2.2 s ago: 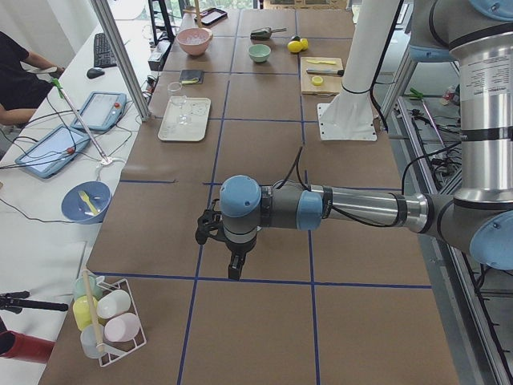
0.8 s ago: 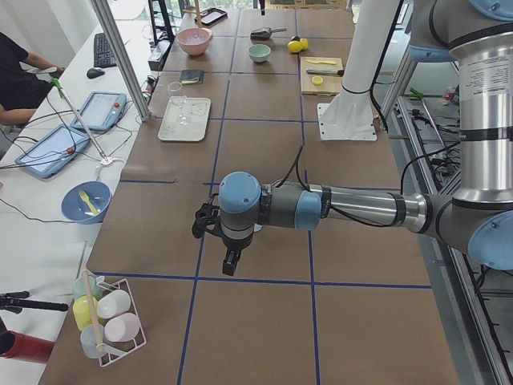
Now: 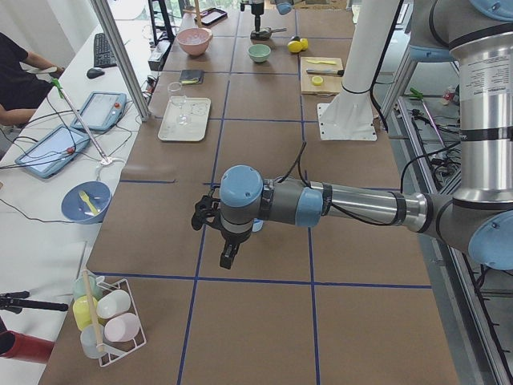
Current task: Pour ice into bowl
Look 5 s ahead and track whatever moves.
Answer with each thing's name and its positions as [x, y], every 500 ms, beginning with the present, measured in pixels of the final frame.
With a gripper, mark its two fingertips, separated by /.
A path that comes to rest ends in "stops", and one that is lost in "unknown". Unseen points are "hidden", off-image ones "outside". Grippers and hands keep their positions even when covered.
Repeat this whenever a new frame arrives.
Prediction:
green bowl: [259, 53] [259, 53] [259, 53] [259, 53] [258, 55] [259, 76] [260, 97] [261, 109] [261, 116] [261, 124] [261, 127]
robot's left gripper: [229, 263]/[240, 235] [229, 263]/[240, 235] [229, 262]/[240, 235] [229, 262]/[240, 235] [228, 260]/[239, 233] [223, 253]/[237, 226] [224, 242]/[239, 218] [224, 238]/[239, 215] stops
robot's right gripper: [258, 39]/[258, 33] [260, 49]/[260, 43] [261, 52]/[261, 47] [262, 51]/[262, 50] [258, 49]/[258, 49] [257, 68]/[257, 67] [264, 94]/[264, 94] [265, 112]/[266, 112] [267, 119]/[267, 119] stops

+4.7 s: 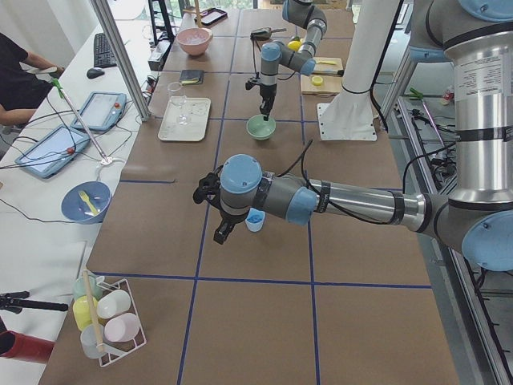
robot's left gripper: [224, 238]/[239, 214] [224, 238]/[239, 214] [226, 226]/[234, 200] [239, 223]/[247, 199] [248, 226]/[256, 203] [256, 227]/[260, 204] [261, 221]/[263, 199] [268, 223]/[268, 202] [267, 221]/[268, 202] [266, 226]/[266, 207] [265, 228]/[265, 208]
robot's right gripper: [266, 122]/[267, 121] [263, 120]/[268, 114] [254, 93]/[261, 87] [247, 78]/[254, 73] [246, 77]/[253, 72] [246, 78]/[253, 73] [246, 78]/[253, 73] [243, 72]/[249, 67] stops

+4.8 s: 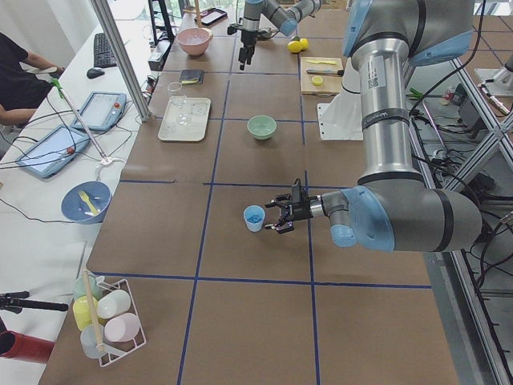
light blue cup: [254, 218] [254, 218] [254, 218] [253, 219] [252, 220] [252, 221] [248, 208] [242, 191] [236, 175] [238, 152] [243, 136]
robot's left gripper: [265, 227]/[265, 207] [264, 229]/[264, 210] [260, 235]/[260, 215] [258, 237]/[257, 217] [254, 235]/[253, 216] [250, 234]/[249, 216] [247, 234]/[246, 217] [242, 229]/[241, 215] [230, 190]/[232, 178] [229, 159]/[234, 149] [237, 148]/[244, 141]
robot's right gripper: [243, 71]/[249, 66] [243, 72]/[249, 66] [243, 72]/[249, 67] [243, 72]/[249, 67] [243, 72]/[249, 67] [243, 72]/[249, 66] [243, 72]/[249, 67] [244, 74]/[250, 69] [244, 75]/[250, 70] [243, 72]/[248, 66] [242, 60]/[249, 55]

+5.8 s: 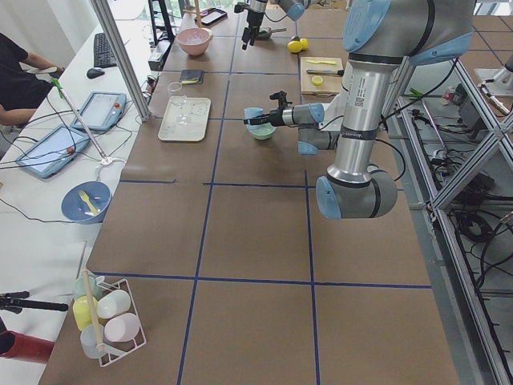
light blue cup: [253, 116] [254, 120] [254, 124] [254, 122] [253, 120] [252, 118] [250, 116] [250, 132] [252, 173] [252, 204] [252, 218]
robot's left gripper: [245, 122]/[252, 120] [245, 120]/[252, 126] [247, 119]/[253, 131] [247, 116]/[251, 130] [247, 114]/[251, 128] [244, 111]/[250, 122] [242, 121]/[248, 118] [243, 136]/[247, 126] [245, 183]/[248, 170] [246, 217]/[248, 203] [247, 230]/[248, 215]

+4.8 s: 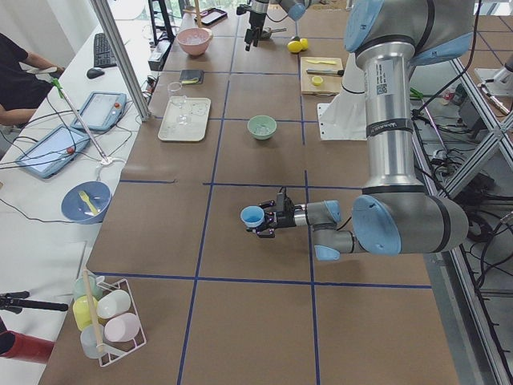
robot's left gripper: [247, 229]/[248, 214] [247, 229]/[248, 214] [247, 230]/[249, 215] [247, 231]/[249, 216] [249, 233]/[251, 214] [254, 236]/[257, 216] [264, 237]/[268, 217] [276, 242]/[282, 222] [286, 253]/[295, 233] [282, 256]/[293, 237] [258, 261]/[269, 239]
robot's right gripper: [248, 52]/[255, 48] [249, 52]/[256, 48] [249, 52]/[256, 48] [248, 52]/[256, 48] [248, 52]/[256, 48] [248, 53]/[256, 49] [249, 52]/[256, 48] [250, 50]/[257, 47] [252, 51]/[259, 49] [263, 65]/[269, 62] [272, 89]/[276, 84]

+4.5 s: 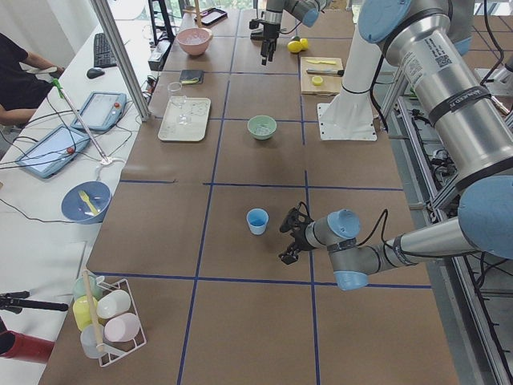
green bowl: [261, 127] [261, 127] [261, 127] [261, 127] [261, 127] [261, 127] [261, 124] [262, 114] [262, 103] [259, 83] [257, 63]
robot's left gripper: [281, 257]/[292, 237] [257, 261]/[267, 240] [239, 268]/[250, 244] [238, 270]/[248, 245] [238, 272]/[248, 246] [238, 272]/[248, 246] [237, 272]/[247, 246] [237, 272]/[247, 246] [237, 271]/[247, 246] [238, 273]/[247, 247] [240, 277]/[249, 251]
robot's right gripper: [264, 67]/[270, 63] [272, 91]/[276, 85] [268, 112]/[272, 104] [266, 120]/[270, 111] [266, 121]/[270, 112] [265, 125]/[268, 115] [266, 124]/[267, 121] [267, 121]/[267, 120] [266, 99]/[266, 99] [261, 74]/[261, 74] [257, 55]/[257, 54]

